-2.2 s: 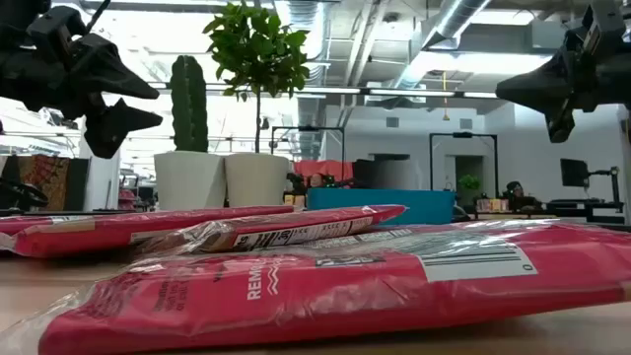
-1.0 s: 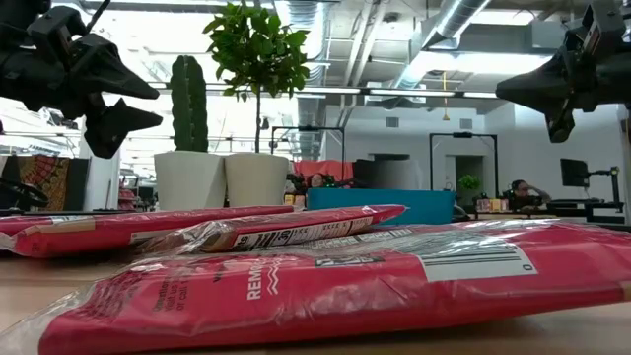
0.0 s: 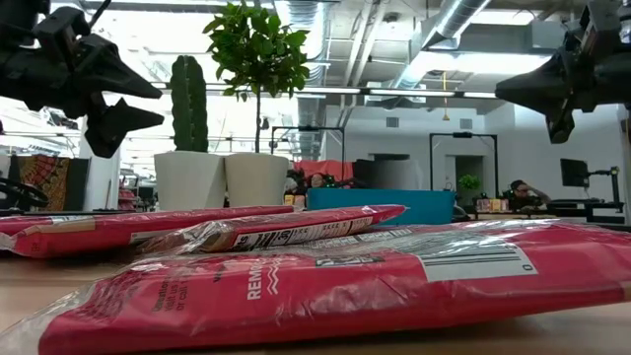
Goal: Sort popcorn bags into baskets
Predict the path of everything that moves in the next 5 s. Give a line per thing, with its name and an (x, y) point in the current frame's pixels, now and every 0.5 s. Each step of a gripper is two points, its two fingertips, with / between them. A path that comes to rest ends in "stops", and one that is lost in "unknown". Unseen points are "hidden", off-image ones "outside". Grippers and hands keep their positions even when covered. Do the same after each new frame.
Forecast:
red popcorn bag: hidden hidden hidden hidden hidden hidden hidden hidden (452, 155) (382, 146) (348, 180)
robot's left gripper: (167, 118)/(163, 94) (172, 113)/(175, 88) (173, 108)/(176, 82) (171, 112)/(175, 87) (170, 114)/(175, 90) (170, 116)/(175, 91) (169, 120)/(174, 96) (168, 126)/(174, 102) (168, 127)/(174, 103) stops
robot's right gripper: (495, 89)/(494, 96) (493, 80)/(493, 89) (500, 46)/(498, 56) (524, 80)/(523, 88) (569, 193)/(573, 195) (570, 234)/(580, 243) (581, 245)/(581, 246) (548, 210)/(548, 210) (442, 132)/(442, 132) (386, 137)/(386, 137) (360, 178)/(360, 178)

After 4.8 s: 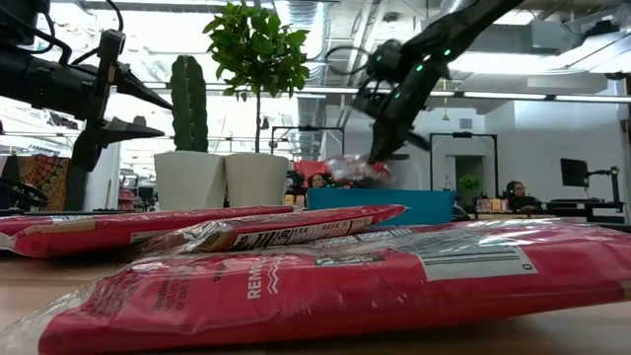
red popcorn bag: (358, 169) (343, 186) hidden hidden hidden hidden hidden hidden hidden hidden hidden
red popcorn bag: hidden hidden hidden hidden hidden hidden hidden hidden hidden (485, 226) (452, 149)
robot's right gripper: (368, 165)/(368, 165) (356, 193)/(357, 193) (349, 186)/(362, 193) (413, 135)/(422, 146) (518, 156)/(531, 179) (540, 245)/(548, 253) (530, 230)/(534, 240) (517, 217)/(528, 233) (525, 251)/(532, 257) (527, 239)/(528, 240) (452, 148)/(452, 149)

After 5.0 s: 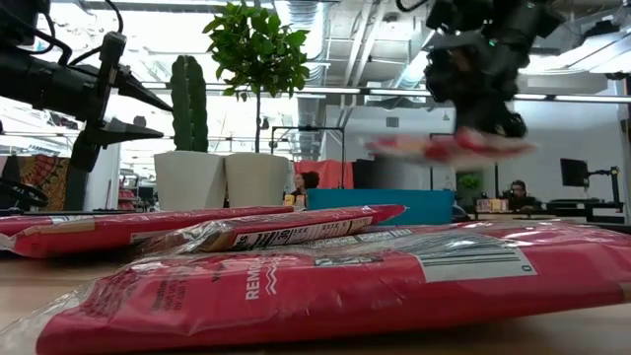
red popcorn bag: (452, 149) (404, 133) (396, 178) hidden hidden hidden hidden hidden hidden hidden hidden
red popcorn bag: hidden hidden hidden hidden hidden hidden hidden hidden hidden (300, 136) (320, 152)
robot's right gripper: (452, 148)/(452, 149) (413, 135)/(413, 135) (408, 179)/(409, 180) (410, 203)/(417, 205) (392, 172)/(406, 177) (331, 129)/(332, 140) (288, 178)/(291, 187) (297, 232)/(302, 233) (306, 232)/(306, 232) (308, 155)/(308, 155) (349, 143)/(349, 143)

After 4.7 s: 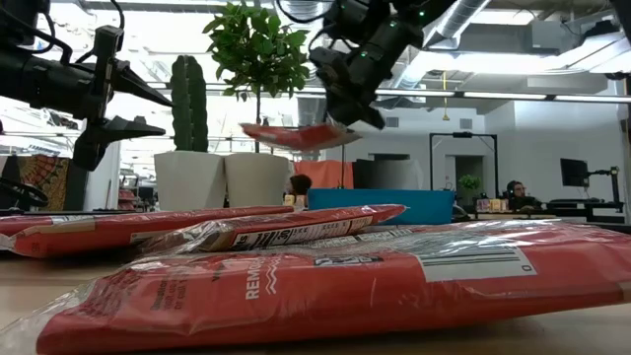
red popcorn bag: (300, 136) (334, 162) (353, 185) (349, 195) hidden hidden hidden hidden hidden hidden hidden
red popcorn bag: (414, 240) (414, 240) (414, 240) (414, 240) (414, 240) (414, 240) (414, 240) (414, 240) (418, 241) (428, 232) (403, 175)
red popcorn bag: (335, 286) (335, 286) (335, 286) (335, 286) (335, 286) (335, 286) (335, 286) (335, 286) (335, 288) (321, 301) (317, 304)
robot's right gripper: (319, 135)/(319, 135) (359, 155)/(359, 155) (356, 176)/(357, 176) (347, 188)/(356, 191) (355, 171)/(371, 176) (400, 108)/(397, 125) (449, 159)/(449, 185) (415, 215)/(440, 235) (425, 249)/(442, 258) (436, 230)/(437, 231) (419, 158)/(420, 158)

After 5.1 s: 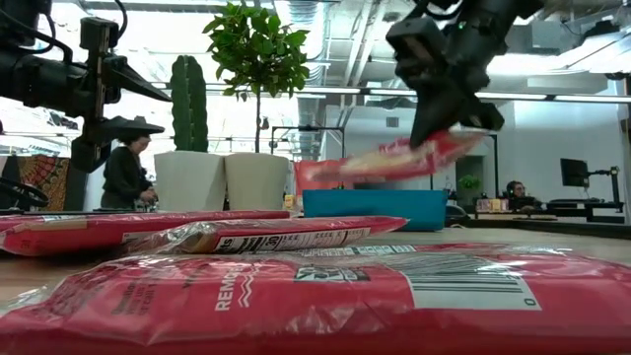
red popcorn bag: (396, 161) (390, 132) (398, 155) (395, 181) hidden hidden hidden hidden hidden hidden hidden
red popcorn bag: (317, 304) (317, 304) (317, 304) (317, 304) (317, 304) (317, 304) (317, 304) (317, 304) (317, 304) (318, 303) (336, 309)
robot's left gripper: (168, 128)/(172, 101) (168, 127)/(172, 101) (168, 128)/(172, 101) (168, 128)/(172, 101) (168, 128)/(172, 101) (167, 126)/(171, 99) (167, 126)/(171, 99) (167, 133)/(170, 106) (162, 138)/(165, 109) (160, 87)/(156, 53) (144, 88)/(139, 52)
robot's right gripper: (412, 145)/(413, 145) (402, 124)/(403, 124) (408, 147)/(408, 147) (400, 181)/(401, 181) (401, 186)/(413, 191) (399, 140)/(413, 150) (388, 110)/(400, 128) (381, 159)/(410, 191) (346, 203)/(381, 236) (344, 227)/(365, 247) (360, 232)/(362, 233)

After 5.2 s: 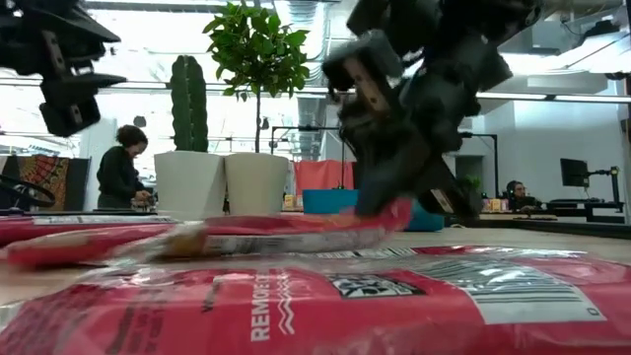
red popcorn bag: (270, 235) (311, 199) (346, 167) (359, 147) (359, 141) (348, 159) (349, 176) hidden hidden hidden hidden
robot's left gripper: (130, 74)/(122, 38) (113, 32)/outside (100, 63)/(78, 18) (115, 71)/(98, 29) (117, 72)/(101, 31) (123, 76)/(109, 36) (124, 77)/(112, 38) (129, 79)/(117, 41) (129, 79)/(116, 41) (118, 73)/(101, 32) (108, 69)/(87, 26)
robot's right gripper: (360, 215)/(360, 216) (370, 147)/(371, 147) (373, 118)/(373, 118) (379, 100)/(379, 101) (369, 99)/(369, 99) (356, 124)/(356, 124) (355, 146)/(356, 146) (343, 150)/(346, 153) (353, 102)/(359, 118) (369, 6)/(363, 45) outside

